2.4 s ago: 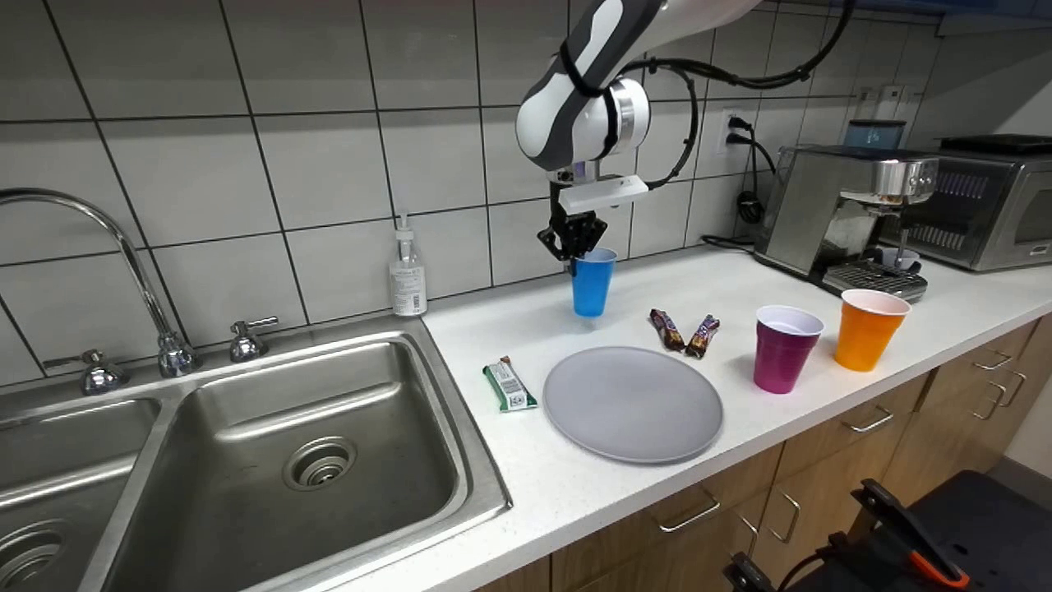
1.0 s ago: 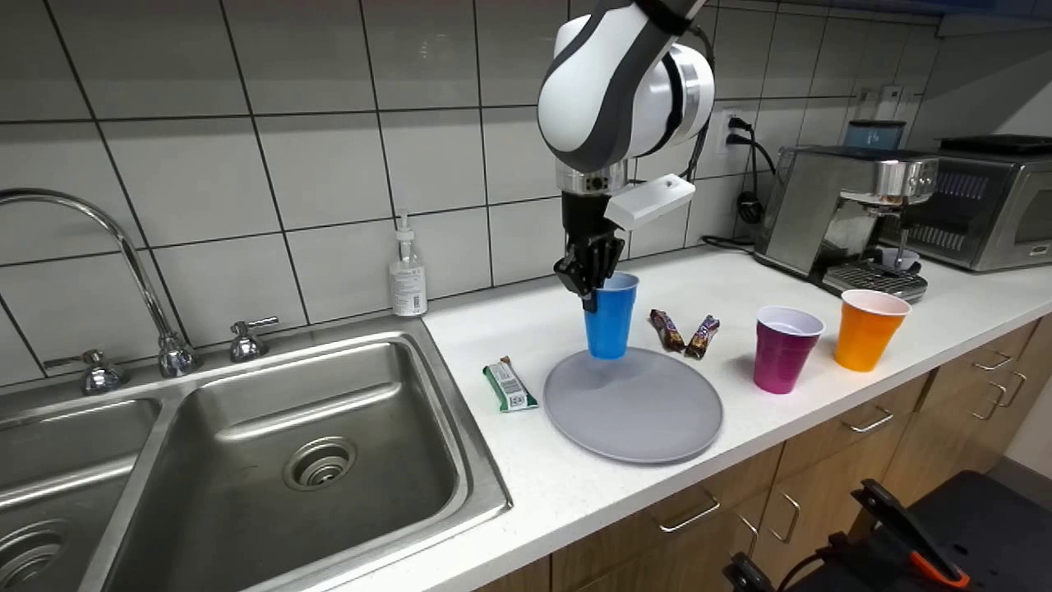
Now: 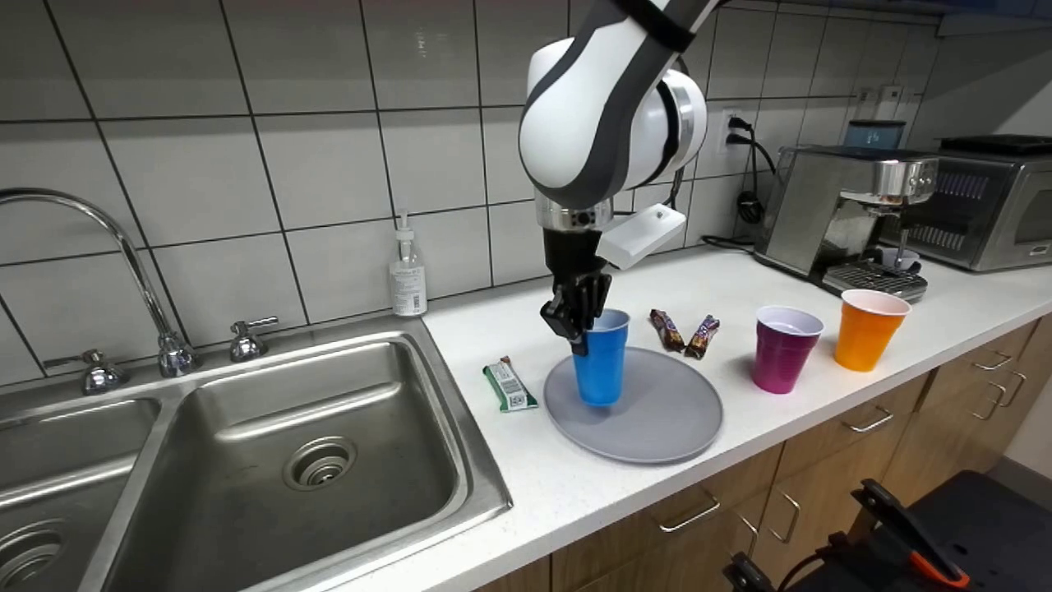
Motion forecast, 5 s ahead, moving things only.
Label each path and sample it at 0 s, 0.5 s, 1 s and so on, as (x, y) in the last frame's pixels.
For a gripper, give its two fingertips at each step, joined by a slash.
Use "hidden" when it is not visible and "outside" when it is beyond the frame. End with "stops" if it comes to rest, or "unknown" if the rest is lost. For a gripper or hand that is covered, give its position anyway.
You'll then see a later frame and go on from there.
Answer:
blue plastic cup: (600, 357) (593, 367) (590, 372) stops
gripper: (581, 351)/(580, 352) (574, 362)/(572, 364) (571, 367)/(570, 369) (573, 371)/(572, 372) (575, 373)/(574, 374) (579, 372)/(573, 381) (588, 353)/(563, 383) (589, 324)/(552, 353) (600, 291)/(560, 312) (631, 277)/(590, 294) (665, 263)/(623, 276)

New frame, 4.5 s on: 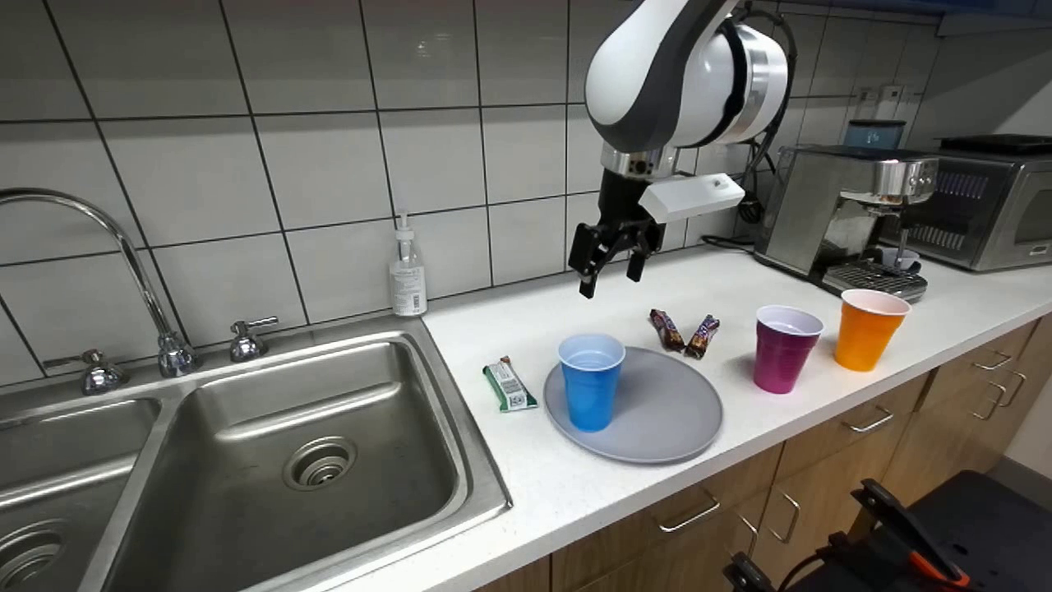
gripper: (629, 278)/(588, 295) (663, 263)/(621, 276) (676, 265)/(633, 277) (676, 265)/(633, 277) (688, 263)/(641, 272) (727, 247)/(673, 253) (744, 241)/(687, 246) (752, 245)/(693, 250) (766, 252)/(706, 257) (786, 266)/(724, 269) (785, 287)/(723, 287)

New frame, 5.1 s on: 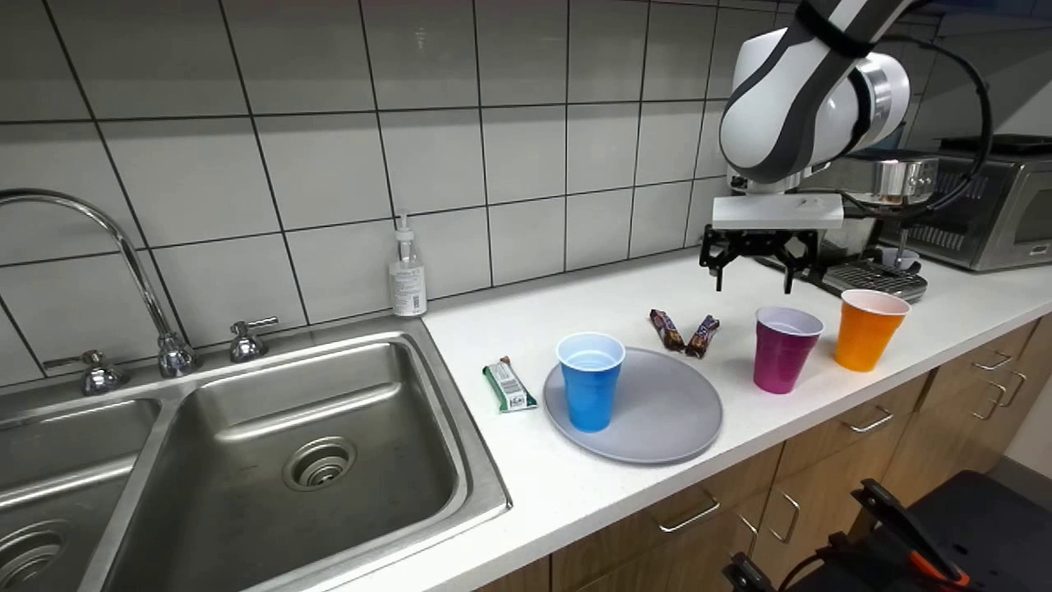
purple plastic cup: (784, 349) (784, 349) (784, 349) (777, 347) (768, 342) (768, 340) (753, 328) (727, 309) (698, 304) (680, 311) (670, 320)
gripper: (783, 289)/(721, 289) (773, 307)/(713, 306) (761, 316)/(703, 313) (759, 314)/(708, 310) (746, 314)/(727, 312) (741, 310)/(738, 310) (734, 299)/(731, 299) (709, 276)/(706, 276) (676, 271)/(673, 272) (657, 281)/(654, 281) (645, 288)/(642, 289)

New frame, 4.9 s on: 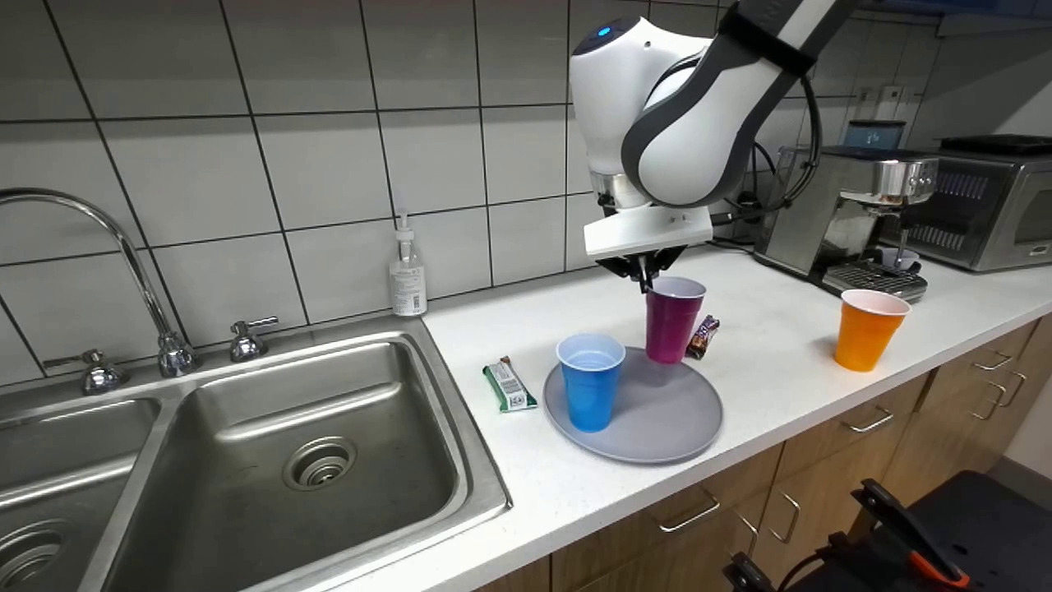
purple plastic cup: (671, 319) (668, 327) (662, 330) (657, 334) (653, 337) (649, 339) stops
gripper: (647, 288)/(644, 288) (643, 296)/(640, 296) (638, 298)/(635, 299) (635, 301)/(632, 301) (631, 303)/(628, 303) (627, 308)/(624, 309) (637, 301)/(614, 304) (658, 271)/(605, 275) (689, 259)/(633, 268) (731, 254)/(674, 266) (767, 248)/(709, 259)

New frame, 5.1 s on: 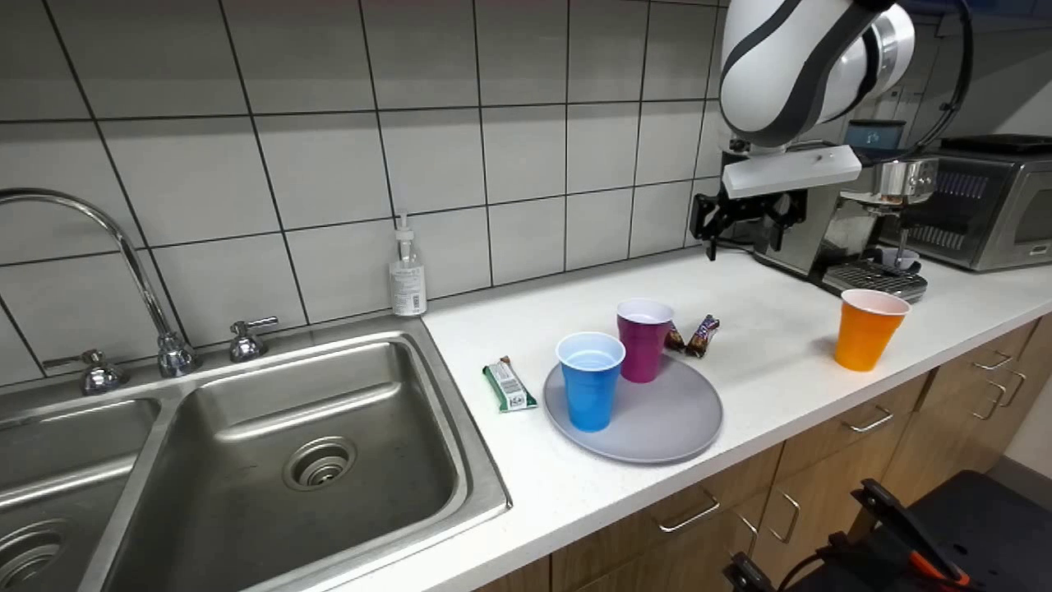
gripper: (771, 247)/(714, 258) (807, 241)/(753, 250) (826, 242)/(779, 250) (838, 253)/(796, 264) (848, 261)/(807, 273) (847, 261)/(807, 272) (847, 261)/(807, 272) (846, 265)/(806, 277) (849, 272)/(808, 283) (858, 273)/(817, 284) (866, 278)/(826, 290)

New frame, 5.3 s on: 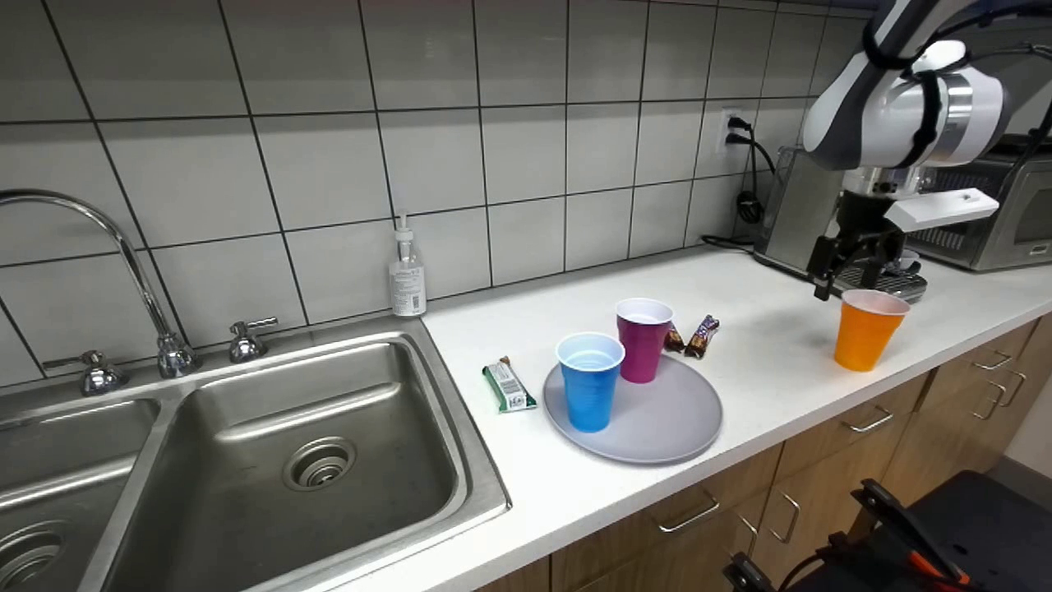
orange plastic cup: (868, 329) (868, 329) (868, 329) (858, 325) (849, 321) (841, 310) (824, 308) (796, 318) (775, 326) (759, 330) (728, 316)
gripper: (865, 287)/(825, 299) (860, 301)/(821, 314) (849, 310)/(824, 318) (838, 311)/(835, 312) (835, 307)/(833, 308) (831, 293)/(830, 294) (825, 289)/(824, 290) (797, 303)/(797, 305) (779, 313)/(779, 315) (763, 317)/(763, 319) (733, 305)/(733, 307)

